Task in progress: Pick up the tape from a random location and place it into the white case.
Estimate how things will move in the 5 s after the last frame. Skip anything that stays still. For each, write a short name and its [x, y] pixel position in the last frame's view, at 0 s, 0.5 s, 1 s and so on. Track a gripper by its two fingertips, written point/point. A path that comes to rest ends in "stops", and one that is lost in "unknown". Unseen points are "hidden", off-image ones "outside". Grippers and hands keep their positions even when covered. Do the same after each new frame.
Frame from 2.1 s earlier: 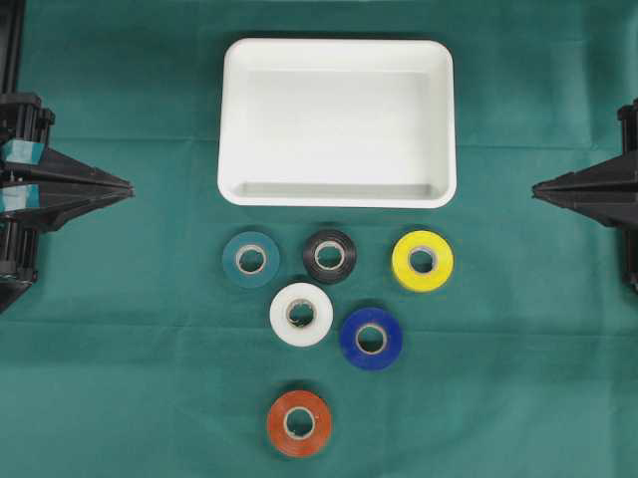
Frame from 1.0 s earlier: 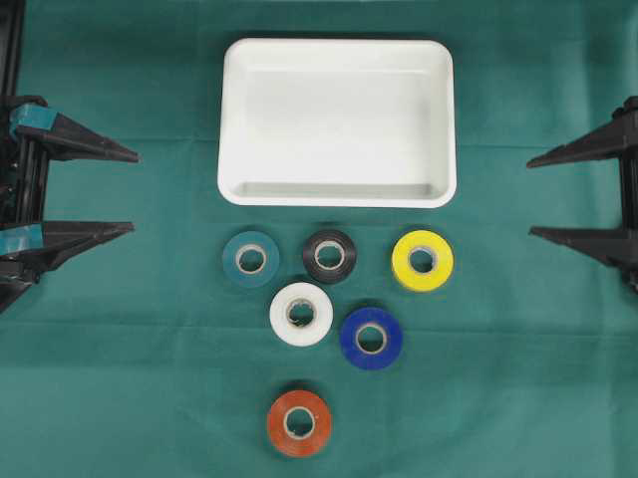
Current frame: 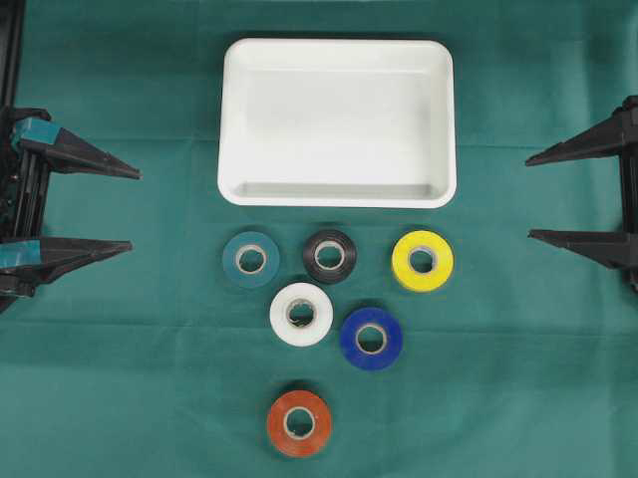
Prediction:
robot's left gripper: [140, 168]/[126, 259] [184, 170]/[173, 261] [298, 177]/[291, 269] [402, 179]/[398, 274] [478, 186]/[477, 280] [478, 198]/[477, 287] [468, 210]/[469, 294] [467, 211]/[468, 294] [467, 211]/[469, 294] [464, 213]/[466, 296] [458, 219]/[460, 298]

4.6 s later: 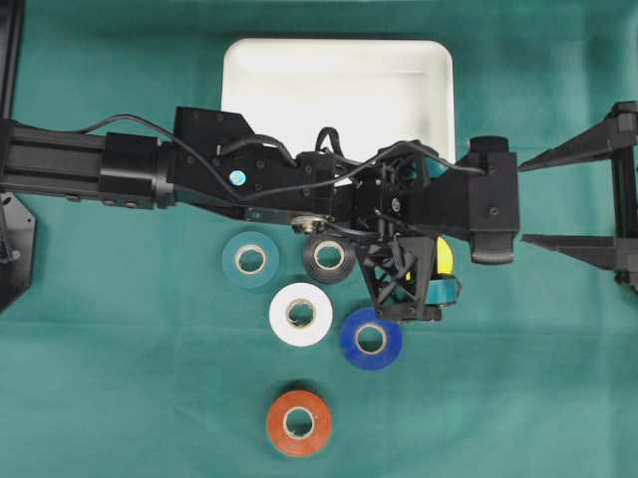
yellow tape roll: [422, 261] [422, 261] [422, 261] [422, 261] [421, 260] [421, 259] [421, 258] [420, 257] [419, 254] [424, 246] [432, 232]
robot's left gripper: [463, 215]/[464, 296] [456, 221]/[458, 299] [447, 235]/[451, 306] [434, 246]/[439, 311] [428, 249]/[435, 313] [419, 251]/[427, 314] [418, 277]/[419, 292] [418, 278]/[419, 293] [423, 276]/[425, 291] [434, 260]/[435, 277] [442, 245]/[442, 263]

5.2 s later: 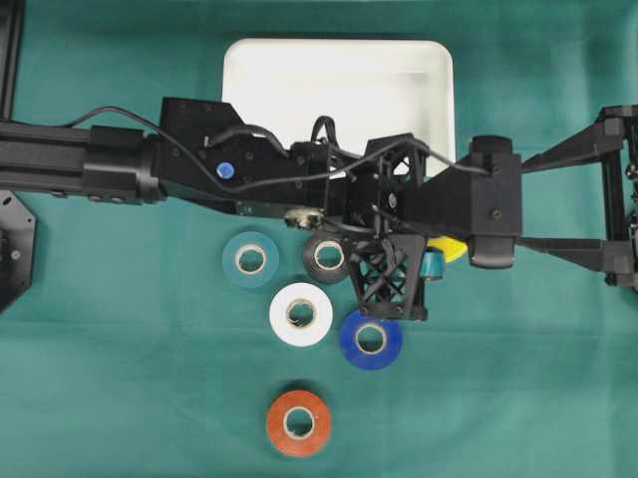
yellow tape roll: [436, 226] [442, 216] [437, 215] [432, 214] [382, 206] [326, 194] [331, 162] [319, 74] [313, 45] [310, 29] [310, 29]
robot's left gripper: [447, 241]/[446, 260] [454, 232]/[454, 252] [454, 233]/[453, 253] [454, 233]/[453, 253] [396, 230]/[395, 251] [337, 231]/[336, 251] [341, 182]/[342, 201] [326, 69]/[331, 87] [321, 41]/[327, 58] stops

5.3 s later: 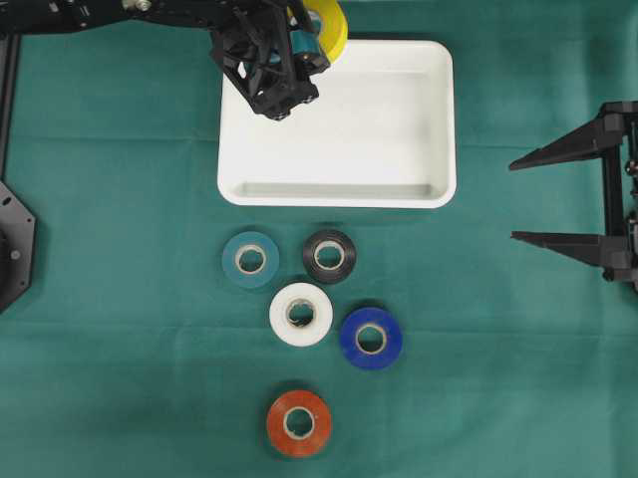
yellow tape roll: [310, 29] [322, 52] [329, 87] [327, 108] [328, 114] [330, 118] stops
robot's left gripper: [321, 41]/[327, 58] [339, 56]/[345, 72] [346, 102]/[351, 116] [339, 122]/[344, 135] [338, 114]/[350, 148] [332, 106]/[351, 161] [335, 66]/[356, 129] [341, 86]/[359, 151] [353, 172]/[358, 243] [310, 166]/[314, 240] [228, 148]/[230, 229]

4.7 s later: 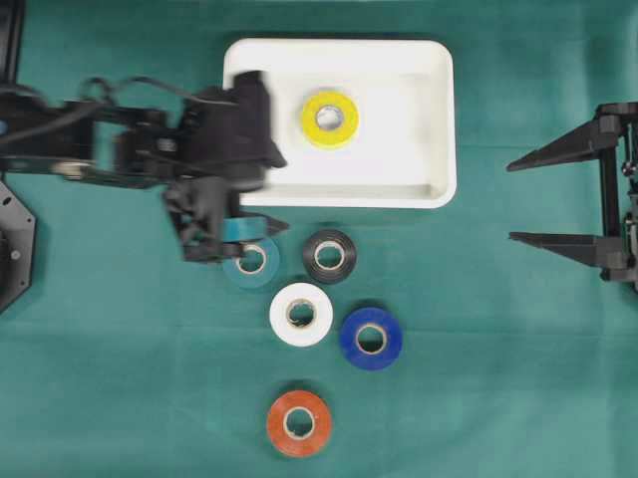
robot's left gripper: [283, 158]/[287, 235] [192, 146]/[192, 228] [148, 165]/[144, 245] [142, 173]/[138, 251] [142, 172]/[138, 251] [142, 173]/[138, 251] [142, 172]/[138, 250] [143, 171]/[139, 250] [144, 178]/[138, 257] stops
robot's right gripper: [518, 244]/[512, 160] [518, 244]/[512, 160] [516, 244]/[511, 161] [511, 246]/[506, 164] [520, 296]/[503, 215] [528, 327]/[504, 246] [477, 352]/[452, 272] [403, 374]/[380, 294] [403, 373]/[385, 295] [406, 378]/[392, 304] [407, 385]/[393, 311]

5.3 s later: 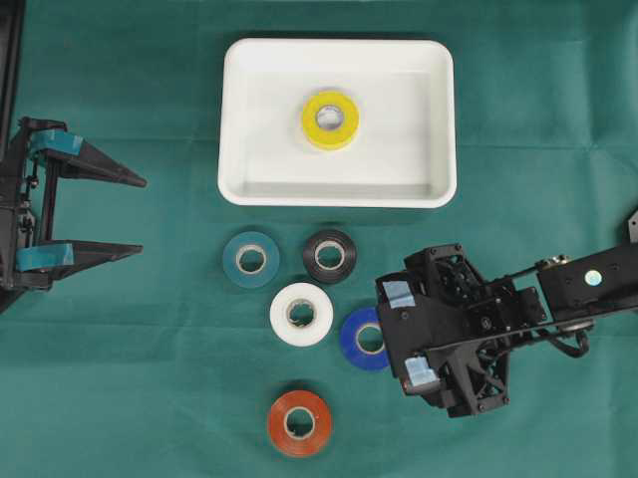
blue tape roll: [371, 339] [371, 339] [371, 339] [371, 339] hidden hidden [370, 333] [366, 332] [370, 325] [381, 315] [392, 304]
robot's right gripper: [407, 386]/[393, 311] [407, 385]/[393, 310] [397, 387]/[384, 316] [381, 392]/[369, 325] [375, 395]/[364, 330] [377, 398]/[366, 333] [373, 375]/[369, 349] [373, 373]/[369, 347] [372, 372]/[368, 343] [389, 360]/[384, 328] [403, 346]/[397, 313]

